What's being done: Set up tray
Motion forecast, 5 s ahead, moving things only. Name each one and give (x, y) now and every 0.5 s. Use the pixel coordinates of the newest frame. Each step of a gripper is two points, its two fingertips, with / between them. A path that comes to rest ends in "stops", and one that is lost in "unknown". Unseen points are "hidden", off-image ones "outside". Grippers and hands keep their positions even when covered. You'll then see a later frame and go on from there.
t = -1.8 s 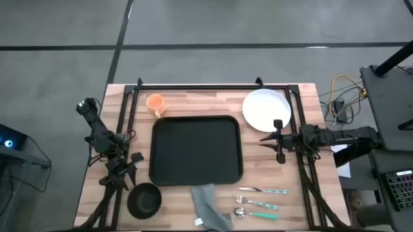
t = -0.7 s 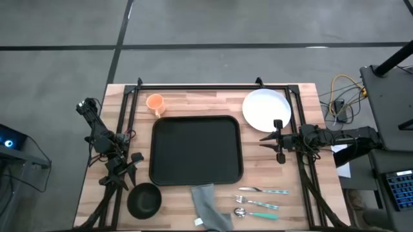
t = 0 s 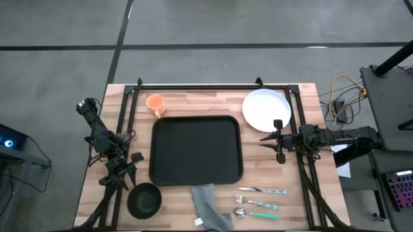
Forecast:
robot's left gripper: (135, 186)/(129, 190) (135, 186)/(129, 190) (135, 186)/(129, 190) (135, 186)/(129, 190) (135, 186)/(129, 190) (135, 186)/(129, 190) (135, 186)/(129, 190) (135, 186)/(129, 190) (135, 186)/(129, 190) (133, 186)/(128, 190) (134, 173)/(133, 179)

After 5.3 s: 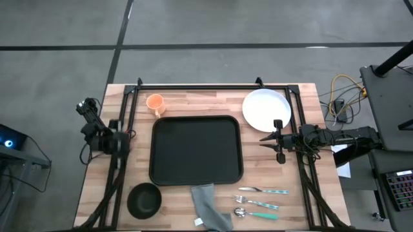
robot's left gripper: (131, 143)/(132, 150) (135, 115)/(137, 120) (136, 110)/(137, 115) (144, 113)/(146, 117) (147, 109)/(151, 112) (149, 108)/(153, 111) (166, 110)/(170, 114) (163, 98)/(167, 102) (158, 97)/(161, 100) (159, 99)/(165, 105) (157, 99)/(164, 105)

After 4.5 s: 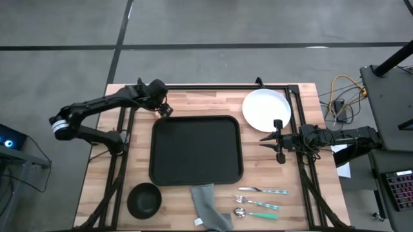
orange mug: (156, 104) (156, 104) (156, 104) (156, 104) (156, 107) (167, 123) (165, 125) stops
robot's left gripper: (159, 99)/(165, 105) (157, 99)/(164, 105) (159, 105)/(163, 108) (160, 106)/(160, 106) (162, 112)/(162, 112) (167, 128)/(167, 128) (165, 128)/(165, 128) (164, 131)/(164, 131) (163, 129)/(163, 129) (163, 127)/(163, 131) (169, 118)/(170, 123)

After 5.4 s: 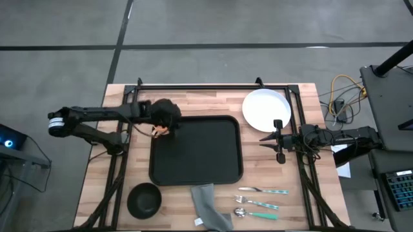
robot's left gripper: (180, 118)/(182, 123) (180, 133)/(180, 139) (167, 131)/(167, 137) (160, 132)/(159, 138) (162, 136)/(161, 142) (163, 137)/(162, 143) (165, 139)/(164, 145) stops
robot's right gripper: (259, 144)/(259, 142) (259, 144)/(259, 142) (259, 144)/(259, 142) (259, 144)/(259, 142) (259, 144)/(259, 142) (259, 144)/(259, 141) (262, 140)/(262, 137) (261, 132)/(262, 128) (255, 131)/(258, 124) stops

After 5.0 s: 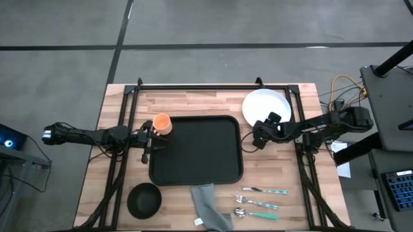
white plate: (267, 110) (267, 109) (252, 106) (225, 121) (204, 140) (191, 152) (181, 157) (179, 157) stops
robot's right gripper: (257, 130)/(261, 125) (257, 128)/(257, 128) (247, 128)/(247, 128) (234, 144)/(234, 144) (219, 159)/(219, 159) (208, 168)/(208, 168) (201, 170)/(201, 170) (200, 169)/(200, 169) (198, 169)/(198, 169) (197, 170)/(197, 170) (197, 170)/(194, 168)

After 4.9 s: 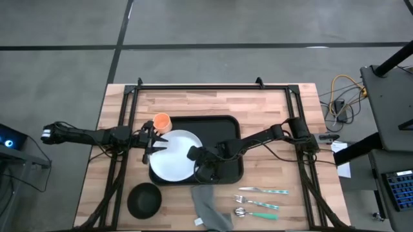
robot's left gripper: (168, 141)/(167, 147) (168, 141)/(167, 147) (168, 141)/(167, 147) (168, 141)/(167, 147) (168, 140)/(167, 146) (168, 141)/(167, 146) (168, 140)/(168, 145) (168, 139)/(167, 144) (166, 142)/(164, 148) (171, 153)/(168, 159) (176, 167)/(173, 173)
robot's right gripper: (196, 169)/(194, 168) (197, 173)/(193, 170) (193, 173)/(189, 168) (195, 173)/(192, 168) (210, 173)/(207, 169) (223, 156)/(221, 151) (237, 151)/(236, 146) (251, 142)/(250, 136) (255, 144)/(255, 138) stops

